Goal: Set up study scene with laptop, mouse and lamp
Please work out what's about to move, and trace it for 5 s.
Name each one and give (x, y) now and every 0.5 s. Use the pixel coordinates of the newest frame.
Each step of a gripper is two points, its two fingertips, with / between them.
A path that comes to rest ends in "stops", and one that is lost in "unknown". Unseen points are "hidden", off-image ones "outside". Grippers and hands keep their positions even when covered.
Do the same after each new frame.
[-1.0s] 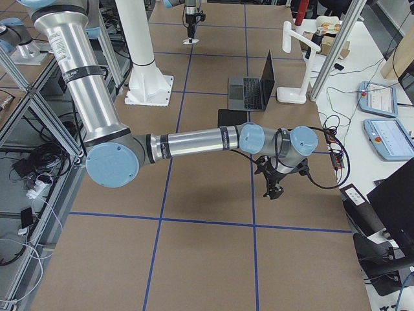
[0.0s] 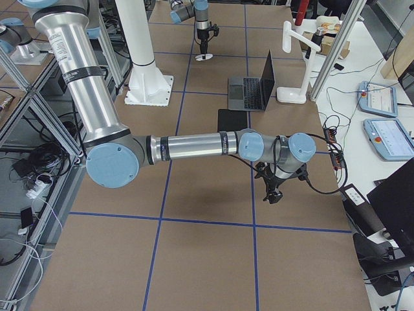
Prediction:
white computer mouse: (204, 57) (212, 71) (220, 85) (228, 97) (236, 105) (241, 111) (238, 114) (234, 116) (234, 116) (234, 118) (234, 121)
robot's left gripper: (207, 58)/(205, 61) (214, 68)/(213, 72) (221, 82)/(220, 86) (229, 95)/(228, 101) (239, 104)/(238, 111) (244, 109)/(243, 115) (241, 111)/(241, 117) (234, 113)/(235, 120) (233, 114)/(234, 121) (234, 114)/(234, 122) (236, 109)/(236, 120)

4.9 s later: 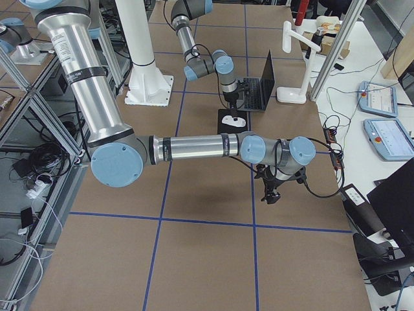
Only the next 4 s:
robot's left gripper: (235, 111)/(235, 121) (239, 92)/(240, 101) (241, 56)/(240, 63) (244, 28)/(241, 33) (247, 9)/(243, 15) (246, 5)/(243, 10) stops
robot's right gripper: (256, 179)/(263, 199) (259, 177)/(265, 197) (260, 175)/(267, 195) (264, 176)/(272, 196) (261, 182)/(268, 202) (261, 182)/(267, 202) (261, 181)/(268, 201) stops

